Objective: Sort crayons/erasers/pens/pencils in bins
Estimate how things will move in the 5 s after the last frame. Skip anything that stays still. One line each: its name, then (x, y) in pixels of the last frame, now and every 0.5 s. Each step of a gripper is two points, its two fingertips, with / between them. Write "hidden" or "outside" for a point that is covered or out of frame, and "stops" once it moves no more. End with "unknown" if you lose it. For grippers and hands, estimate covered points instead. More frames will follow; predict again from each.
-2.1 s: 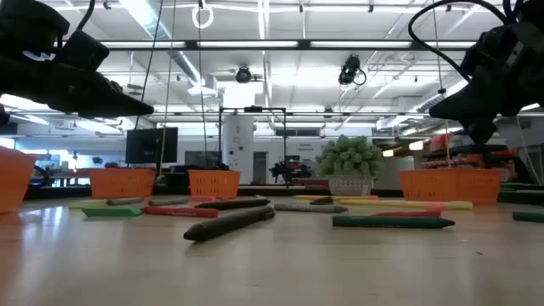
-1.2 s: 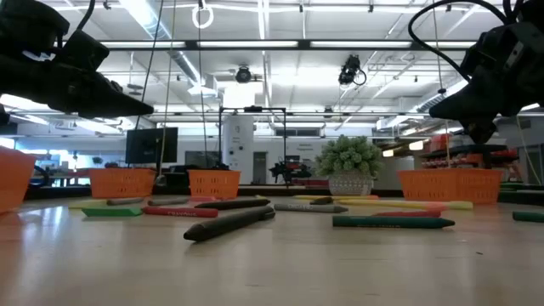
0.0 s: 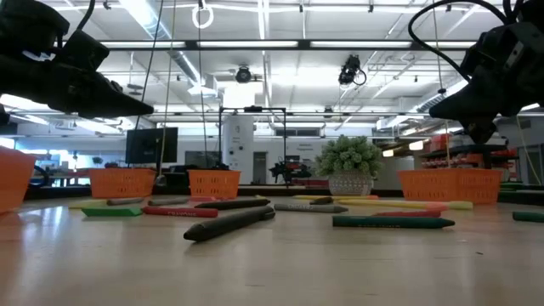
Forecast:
robot's left gripper: (152, 112)/(151, 112) (159, 77)/(159, 75) outside outside outside (192, 46)/(191, 39) (175, 129)/(185, 118) (163, 171)/(175, 170) (162, 181)/(170, 183) (148, 196)/(158, 198) (142, 194)/(154, 196)
robot's right gripper: (429, 116)/(429, 117) (415, 102)/(415, 102) (395, 37)/(395, 37) outside outside (327, 30)/(327, 30) (372, 47)/(372, 47) (378, 51)/(378, 51) stops

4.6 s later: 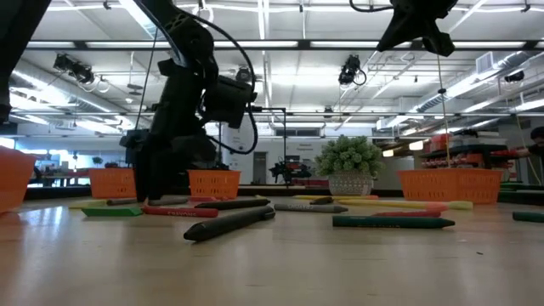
gray crayon: (168, 202) (180, 202) (192, 202) (192, 203) (191, 203) (191, 202) (209, 178) (237, 138) (224, 140) (214, 155) hidden
robot's left gripper: (139, 201)/(150, 204) (143, 191)/(156, 193) (170, 190)/(186, 188) (171, 209)/(185, 209) (174, 209)/(180, 210) (173, 210)/(174, 210) (182, 186)/(183, 185) (238, 135)/(240, 133) (219, 145)/(220, 144) (206, 159)/(208, 158) (201, 180)/(204, 179)
robot's right gripper: (378, 51)/(378, 52) (379, 52)/(379, 53) (381, 54)/(381, 54) (387, 60)/(387, 60) (387, 60)/(387, 60) (386, 62)/(387, 62) (386, 62)/(387, 62) (387, 61)/(387, 61) (387, 60)/(387, 61) (379, 59)/(380, 59) (378, 62)/(378, 62)

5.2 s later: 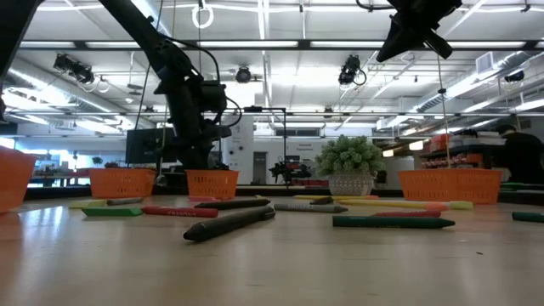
robot's left gripper: (201, 182)/(204, 181) (198, 182)/(204, 181) (207, 163)/(213, 161) (238, 113)/(241, 110) (233, 126)/(225, 125) (206, 167)/(203, 166) (203, 172)/(200, 169) (214, 174)/(205, 170) (217, 176)/(209, 173) (201, 197)/(192, 196) (208, 196)/(201, 196)
robot's right gripper: (378, 62)/(378, 62) (378, 62)/(378, 62) (381, 63)/(381, 63) (389, 69)/(390, 70) (388, 69)/(389, 69) (387, 69)/(388, 69) (387, 69)/(388, 69) (387, 69)/(388, 69) (398, 73)/(398, 73) (404, 72)/(404, 72) (404, 72)/(404, 72)

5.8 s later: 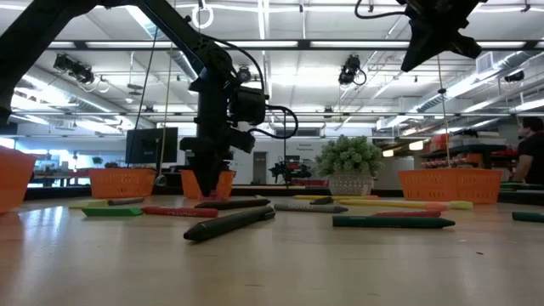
pink eraser: (209, 196) (209, 196) (207, 189) (193, 147) (145, 87) (26, 72) (1, 107) hidden hidden hidden hidden
robot's left gripper: (211, 195)/(206, 196) (210, 196)/(210, 196) (201, 194)/(200, 194) (196, 148)/(196, 148) (152, 77)/(151, 75) (20, 72)/(20, 71) outside outside outside outside outside

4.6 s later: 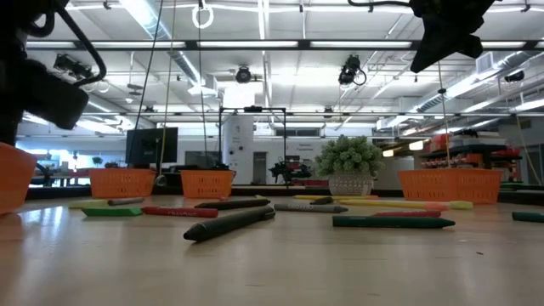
yellow eraser: (88, 204) (88, 204) (88, 204) (88, 204) (88, 204) (88, 204) (88, 204) (90, 204) (85, 185) (69, 137) (37, 97)
robot's left gripper: outside outside (97, 132)/(108, 133) (107, 167)/(131, 173) (103, 171)/(130, 179) (80, 181)/(112, 187) (65, 203)/(93, 207) (81, 206)/(101, 208) (98, 196)/(106, 196) (127, 136)/(131, 132) (17, 90)/(10, 84)

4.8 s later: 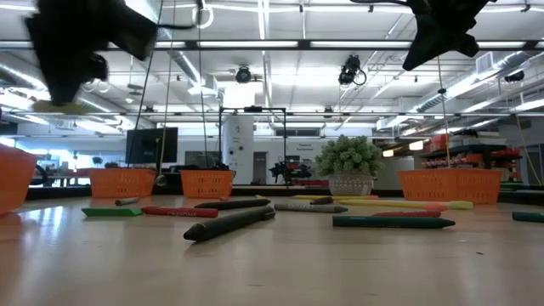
yellow eraser: (59, 108) (3, 81) hidden hidden hidden hidden hidden hidden hidden hidden hidden
robot's left gripper: (55, 110)/(50, 104) outside outside outside outside outside outside (166, 96)/(174, 87) (261, 118)/(270, 112) (237, 177)/(250, 176) (243, 183)/(261, 181)

